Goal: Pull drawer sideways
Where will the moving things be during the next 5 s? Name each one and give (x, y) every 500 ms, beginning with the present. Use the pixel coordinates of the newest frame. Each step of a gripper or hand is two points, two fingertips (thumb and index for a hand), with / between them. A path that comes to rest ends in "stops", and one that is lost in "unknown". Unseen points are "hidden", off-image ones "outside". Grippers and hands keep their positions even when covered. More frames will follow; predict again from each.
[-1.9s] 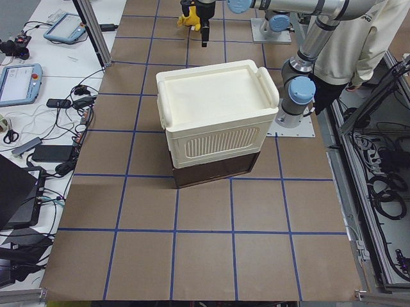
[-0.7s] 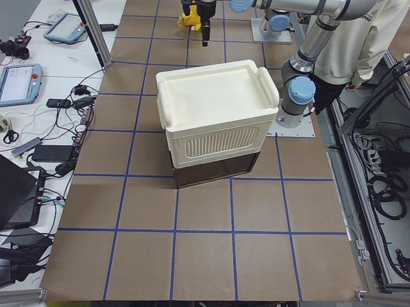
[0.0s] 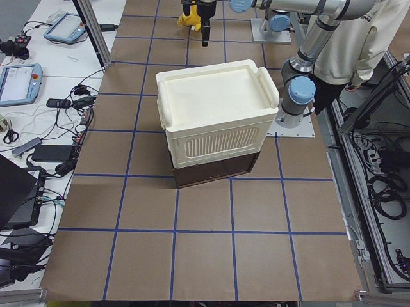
black robot gripper: (205, 46)/(205, 39) (205, 46)/(205, 39) (204, 49)/(204, 42) (201, 58)/(201, 51) (198, 68)/(198, 61) (196, 79)/(195, 72) (195, 87)/(194, 80) (195, 95)/(194, 88) (195, 102)/(194, 95) stops
human hand: (347, 89)/(350, 91) (347, 89)/(350, 91) (347, 89)/(350, 91) (347, 89)/(350, 91) (346, 89)/(350, 91) (346, 89)/(349, 91) (344, 89)/(347, 91) (341, 89)/(343, 91) (337, 88)/(339, 91) (331, 83)/(334, 86) (332, 93)/(335, 97)

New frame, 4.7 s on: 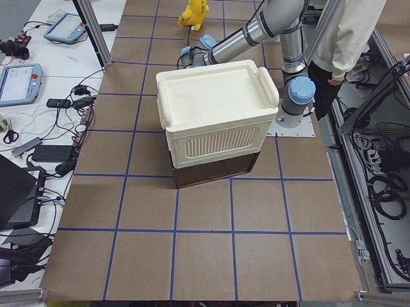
black robot gripper: (195, 105)/(195, 98) (195, 104)/(195, 97) (195, 104)/(195, 97) (196, 102)/(195, 95) (196, 100)/(195, 93) (196, 97)/(195, 90) (196, 96)/(196, 89) (197, 95)/(196, 88) (197, 94)/(196, 87) stops
human hand: (329, 81)/(332, 84) (334, 102)/(338, 106) (340, 124)/(345, 128) (342, 135)/(346, 140) (340, 136)/(344, 142) (339, 137)/(341, 143) outside outside outside outside outside

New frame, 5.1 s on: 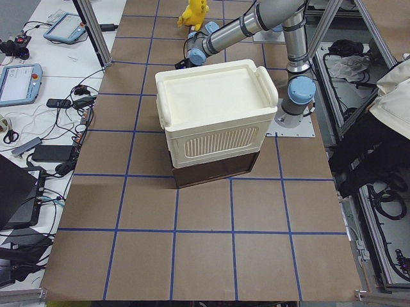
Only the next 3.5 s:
black robot gripper: (197, 91)/(197, 84) (198, 89)/(197, 82) (198, 81)/(196, 75) (199, 68)/(195, 64) (201, 58)/(198, 53) (204, 49)/(202, 42) (204, 44)/(204, 37) (203, 44)/(202, 37)
human hand: outside (368, 99)/(366, 104) outside outside outside outside outside (389, 21)/(397, 15)

